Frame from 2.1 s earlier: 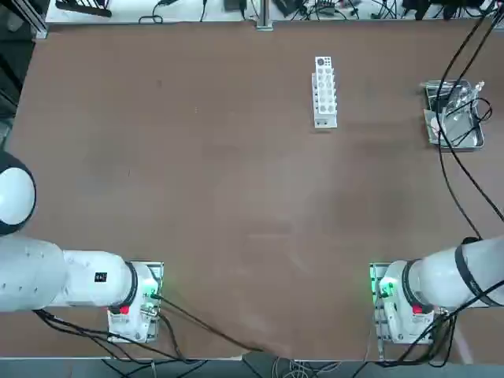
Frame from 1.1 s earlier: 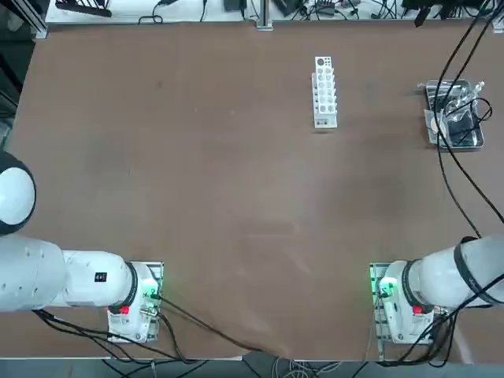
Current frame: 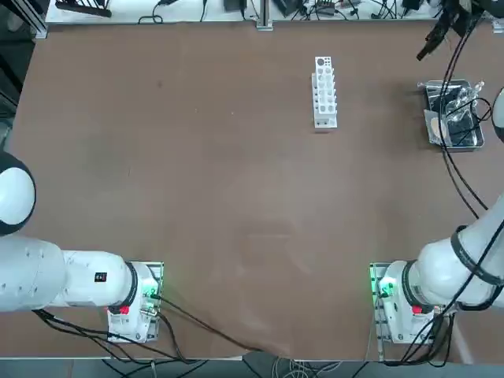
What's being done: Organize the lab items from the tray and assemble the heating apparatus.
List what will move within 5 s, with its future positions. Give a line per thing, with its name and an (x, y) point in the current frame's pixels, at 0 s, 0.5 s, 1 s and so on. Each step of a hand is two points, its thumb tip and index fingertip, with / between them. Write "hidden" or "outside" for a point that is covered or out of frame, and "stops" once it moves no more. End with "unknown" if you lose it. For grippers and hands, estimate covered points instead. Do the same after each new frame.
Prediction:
clear glass test tube: (436, 84) (436, 84) (436, 84) (436, 84) (436, 84) (436, 84) (436, 84) (436, 84) (436, 84) (436, 82) (437, 74)
black five-fingered robot hand: (428, 39)/(418, 59) (426, 54)/(422, 73) (426, 63)/(426, 83) (424, 69)/(425, 88) (420, 74)/(422, 91) (419, 78)/(421, 94) (419, 81)/(421, 96) (419, 83)/(420, 95) (418, 83)/(420, 94) (419, 79)/(421, 89) (419, 68)/(421, 77)

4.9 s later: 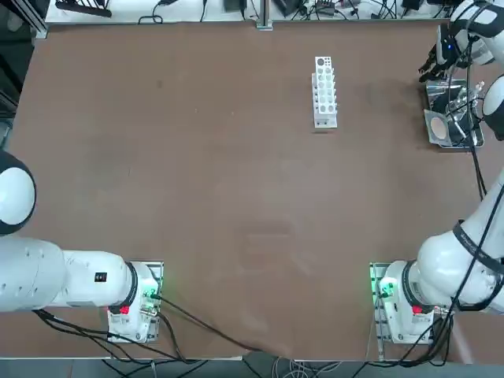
clear glass test tube: (437, 77) (439, 64) (437, 50) (422, 35) (396, 21) (366, 18) (335, 27) (324, 33) (324, 38) (326, 43) (326, 46)
black five-fingered robot hand: (420, 71)/(421, 80) (420, 57)/(421, 67) (419, 39)/(419, 49) (412, 19)/(412, 28) (400, 2)/(402, 9) (372, 1)/(375, 5) (341, 7)/(341, 6) (329, 14)/(331, 7) (329, 19)/(331, 11) (331, 23)/(333, 15) (330, 27)/(332, 18)

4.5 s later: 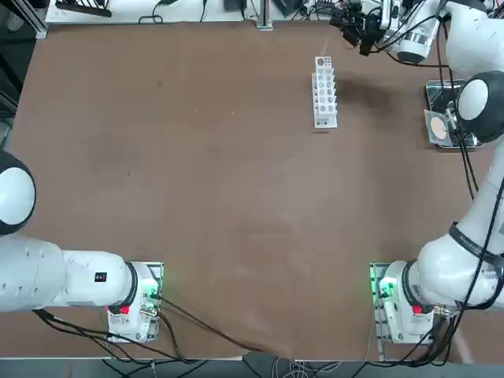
clear glass test tube: (326, 43) (326, 46) (325, 49) (325, 51) (324, 53) (321, 57) stops
black five-fingered robot hand: (331, 23)/(333, 15) (330, 27)/(332, 18) (329, 31)/(331, 22) (329, 34)/(330, 25) (328, 36)/(330, 25) (330, 39)/(332, 22) (347, 39)/(348, 21) (378, 39)/(378, 23) (409, 39)/(408, 24) (439, 50)/(441, 37) (463, 56)/(470, 44)

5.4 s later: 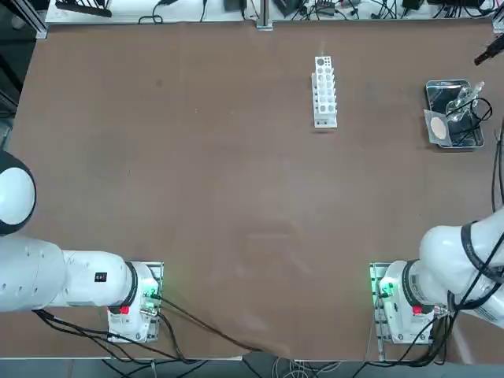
glass alcohol lamp: (462, 103) (462, 103) (462, 103) (462, 103) (462, 103) (462, 103) (462, 103) (462, 103) (467, 78) (459, 55) (436, 64)
black five-fingered robot hand: (476, 62)/(487, 49) (478, 68)/(485, 53) (473, 76)/(480, 61) (469, 83)/(475, 69) (465, 89)/(471, 76) (466, 92)/(471, 79) (467, 93)/(473, 80) (468, 92)/(474, 80) (470, 69)/(477, 57) (459, 48)/(468, 41) (435, 55)/(447, 54)

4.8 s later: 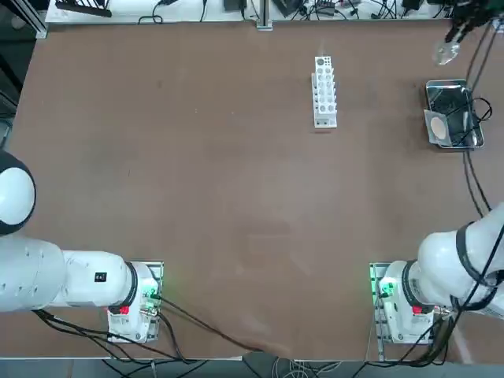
glass alcohol lamp: (447, 50) (425, 77) (402, 105) (385, 126) stops
black five-fingered robot hand: (446, 41)/(458, 40) (423, 70)/(435, 69) (400, 98)/(411, 97) (386, 116)/(398, 115) (399, 102)/(415, 102) (413, 88)/(433, 89) (429, 78)/(451, 81) (456, 80)/(474, 89) (470, 86)/(485, 98) (470, 90)/(483, 101) (469, 94)/(481, 105)

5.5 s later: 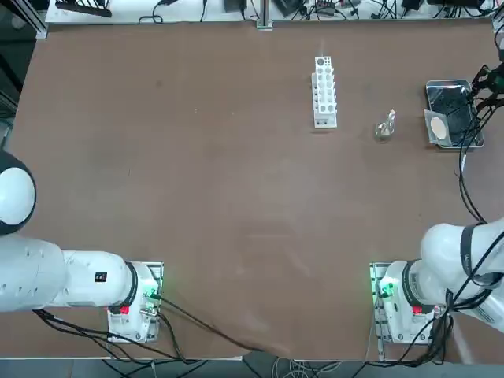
black wire tripod stand: (470, 119) (470, 119) (470, 119) (470, 119) (470, 118) (470, 117) (471, 115) (472, 110) (480, 97) (474, 82) (453, 68)
black five-fingered robot hand: (469, 98)/(479, 109) (469, 99)/(478, 109) (469, 101)/(476, 110) (469, 103)/(475, 110) (468, 103)/(474, 109) (467, 102)/(473, 107) (467, 100)/(472, 106) (469, 95)/(474, 100) (474, 82)/(480, 87) (468, 65)/(474, 70) (447, 51)/(453, 55)

